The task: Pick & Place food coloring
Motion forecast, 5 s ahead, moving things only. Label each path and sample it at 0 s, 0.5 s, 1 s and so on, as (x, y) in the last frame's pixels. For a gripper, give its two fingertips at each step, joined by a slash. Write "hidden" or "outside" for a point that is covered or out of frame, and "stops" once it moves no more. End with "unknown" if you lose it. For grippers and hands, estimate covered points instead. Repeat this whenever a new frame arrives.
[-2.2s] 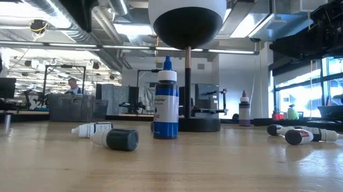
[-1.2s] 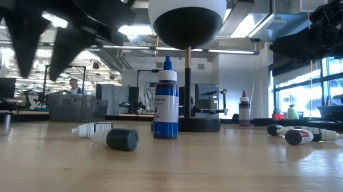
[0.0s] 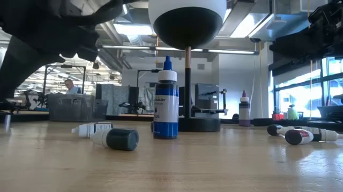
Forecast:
robot's right gripper: (275, 42)/(269, 48) (273, 39)/(269, 45) (273, 38)/(269, 44) (273, 34)/(269, 40) stops

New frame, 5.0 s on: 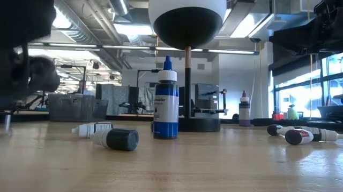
red food coloring bottle: hidden hidden hidden (58, 46) (80, 52) (85, 66) (93, 85) (91, 98) (89, 101) stops
robot's left gripper: outside outside outside (97, 11)/(101, 10) (85, 43)/(91, 45) (83, 59)/(91, 60) (91, 79)/(98, 79) (89, 87)/(95, 87) (86, 92)/(94, 92) (85, 88)/(93, 89) (109, 69)/(115, 68)
robot's right gripper: (273, 35)/(269, 39) (273, 35)/(269, 39) (273, 35)/(269, 39) (273, 33)/(269, 37) (273, 27)/(270, 30) stops

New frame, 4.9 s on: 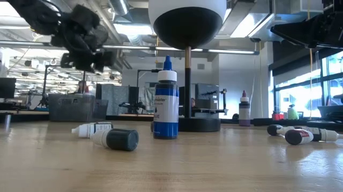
blue food coloring bottle: (166, 99) (166, 99) (166, 99) (166, 99) (166, 99) (163, 94) (145, 71) (122, 52) (97, 72) (88, 93) (88, 99)
robot's left gripper: (97, 72)/(104, 71) (132, 58)/(134, 54) (148, 52)/(144, 43) (157, 80)/(154, 66) (173, 84)/(171, 74) (173, 82)/(172, 76) (168, 55)/(167, 50) (123, 38)/(127, 37) (99, 65)/(104, 65) (89, 79)/(95, 80) (87, 88)/(93, 90)

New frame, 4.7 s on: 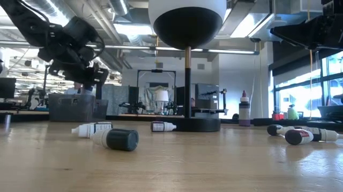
blue food coloring bottle: (86, 98) (89, 99) (91, 100) (94, 101) (97, 100) stops
robot's left gripper: (88, 83)/(93, 84) (85, 92)/(91, 94) (88, 93)/(94, 94) (91, 92)/(98, 92) (93, 92)/(100, 92) (94, 96)/(100, 96) (94, 96)/(102, 96) (101, 84)/(110, 85) (144, 68)/(148, 65) (151, 56)/(146, 49) (150, 68)/(146, 59)
robot's right gripper: (273, 30)/(270, 31) (273, 31)/(270, 32) (273, 31)/(270, 32) (273, 31)/(270, 32) (273, 31)/(270, 32) (272, 34)/(269, 34) (272, 34)/(269, 34) (272, 34)/(269, 34) (268, 40)/(271, 42) (269, 38)/(272, 43) (249, 53)/(254, 55)

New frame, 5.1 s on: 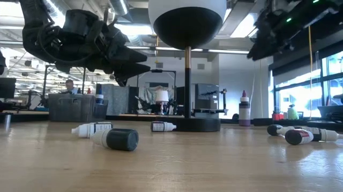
purple food coloring bottle: (244, 109) (244, 109) (244, 109) (244, 109) (244, 109) (249, 102) (254, 92) (247, 80) (189, 58) (131, 36) (87, 61)
robot's left gripper: (149, 68)/(146, 59) (148, 72)/(145, 63) (148, 74)/(145, 65) (148, 74)/(145, 65) (147, 77)/(144, 68) (147, 77)/(144, 68) (141, 76)/(136, 62) (129, 65)/(119, 46) (103, 5)/outside outside outside
robot's right gripper: (247, 60)/(253, 62) (243, 90)/(249, 90) (241, 91)/(248, 91) (238, 92)/(248, 94) (239, 101)/(247, 101) (241, 102)/(244, 102) (249, 89)/(252, 90) (258, 67)/(259, 70) outside (141, 1)/(136, 9) (81, 39)/(82, 44)

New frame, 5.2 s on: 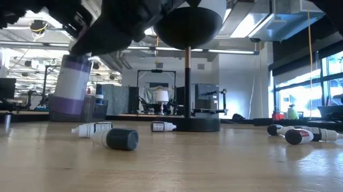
purple food coloring bottle: (73, 76) (70, 94) (70, 95) (72, 96) stops
robot's left gripper: outside outside outside outside outside outside outside outside (102, 40)/(90, 27) (98, 63)/(88, 53) (89, 89)/(78, 82)
robot's right gripper: (76, 51)/(77, 55) (72, 76)/(74, 78) (73, 77)/(76, 79) (77, 68)/(83, 70) (109, 56)/(111, 61) (155, 41)/(149, 47) (192, 22)/(185, 27) (254, 21)/(238, 29) (248, 11)/(241, 18) (243, 33)/(240, 37) (242, 34)/(239, 38)

